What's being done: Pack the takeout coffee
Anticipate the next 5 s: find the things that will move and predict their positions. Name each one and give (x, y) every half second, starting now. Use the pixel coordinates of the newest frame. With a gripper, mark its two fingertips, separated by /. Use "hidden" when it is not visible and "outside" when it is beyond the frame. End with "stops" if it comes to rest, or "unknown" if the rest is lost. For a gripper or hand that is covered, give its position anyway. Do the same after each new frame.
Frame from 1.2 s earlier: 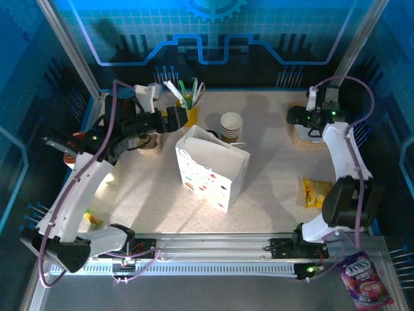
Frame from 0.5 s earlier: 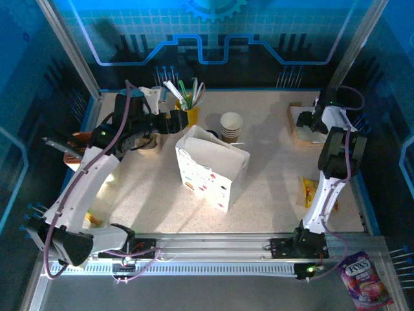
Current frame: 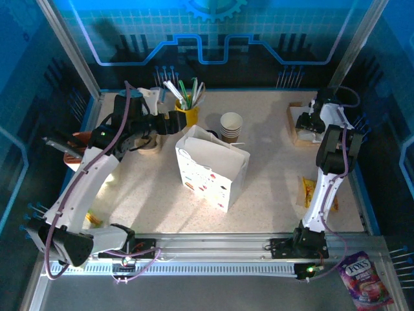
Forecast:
white paper napkin: (314, 124) (314, 123) (315, 119) (309, 105) (283, 91) (242, 97) (212, 124) (209, 138) (207, 141) (207, 147) (207, 151)
robot's left gripper: (168, 117)/(185, 117) (167, 116)/(185, 117) (166, 116)/(184, 116) (165, 115)/(182, 115) (164, 114)/(182, 114) (165, 114)/(182, 112) (155, 120)/(173, 117) stops
robot's right gripper: (299, 128)/(310, 131) (301, 124)/(307, 126) (303, 122)/(305, 122) (306, 107)/(307, 107) (282, 98)/(283, 98) (249, 111)/(250, 111) (219, 147)/(220, 146) (215, 165)/(220, 159) (212, 160)/(216, 155) (209, 169)/(211, 165) (207, 152)/(211, 147)

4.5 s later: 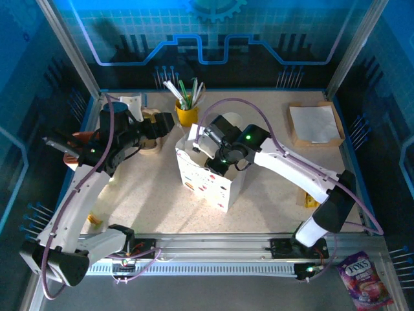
white paper napkin: (207, 147) (207, 151) (206, 155) (206, 159) hidden hidden hidden hidden hidden hidden hidden
robot's left gripper: (153, 119)/(171, 117) (154, 119)/(172, 117) (154, 119)/(172, 117) (155, 119)/(172, 117) (154, 119)/(172, 117) (151, 122)/(169, 119) (131, 139)/(152, 132) (128, 146)/(149, 142) (132, 145)/(154, 143) stops
robot's right gripper: (209, 169)/(211, 165) (207, 153)/(211, 147) (205, 158)/(207, 155) (204, 168)/(207, 163) (208, 150)/(214, 141) (235, 126)/(251, 115) (272, 128)/(298, 125) (274, 148)/(297, 145) (271, 148)/(293, 145) (267, 150)/(289, 147) (267, 145)/(289, 142)

